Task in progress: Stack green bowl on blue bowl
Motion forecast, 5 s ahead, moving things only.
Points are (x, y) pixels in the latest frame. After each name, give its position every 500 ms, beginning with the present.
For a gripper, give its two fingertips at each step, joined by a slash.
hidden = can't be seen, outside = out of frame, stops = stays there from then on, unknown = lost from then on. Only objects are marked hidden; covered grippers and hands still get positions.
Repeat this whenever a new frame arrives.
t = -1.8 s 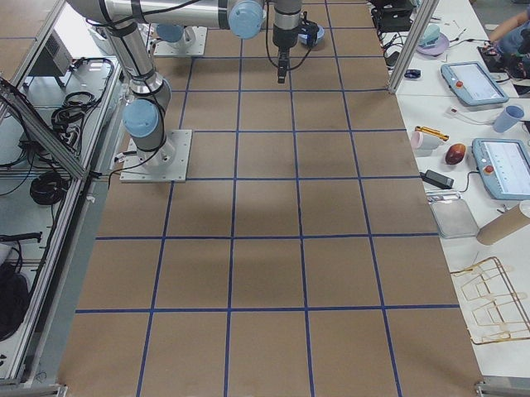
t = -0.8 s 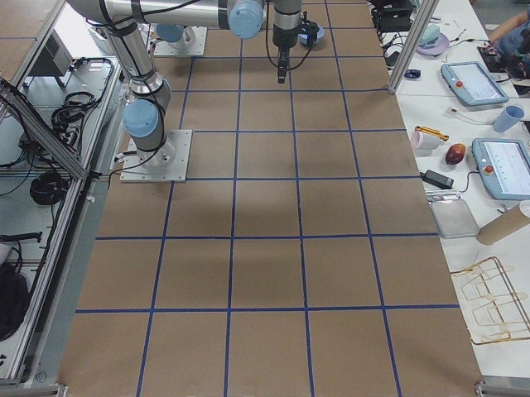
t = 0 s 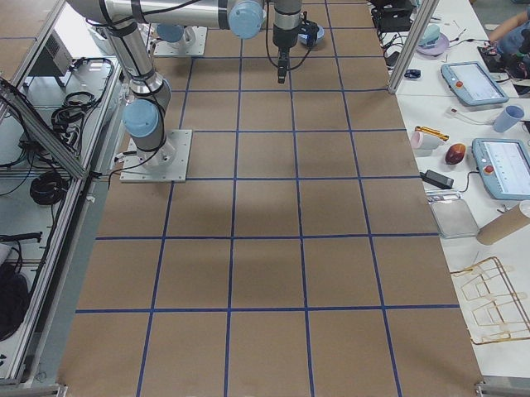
robot's left gripper: outside outside outside outside outside/(253, 5) (253, 8)/(251, 14) (250, 13)/(249, 19) (249, 17)/(248, 21) stops

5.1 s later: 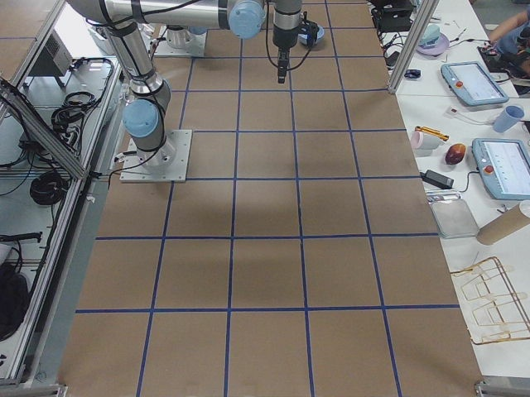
robot's left gripper: (249, 19)/(248, 20) (251, 14)/(251, 14) (258, 2)/(258, 2) outside outside (301, 8)/(302, 8) (306, 17)/(306, 17) (308, 20)/(308, 20) (306, 22)/(306, 22) stops

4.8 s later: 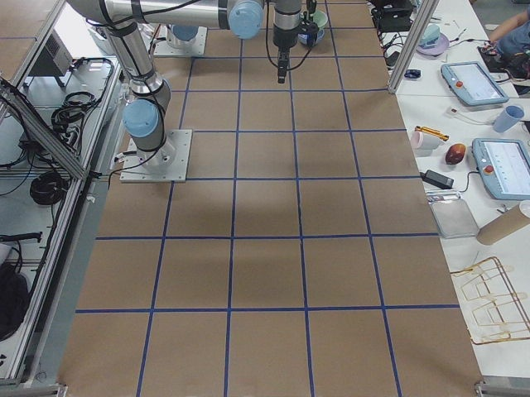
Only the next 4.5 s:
robot's left gripper: (304, 22)/(305, 23) (302, 17)/(306, 19) (301, 6)/(305, 11) outside/(297, 1) outside outside stops

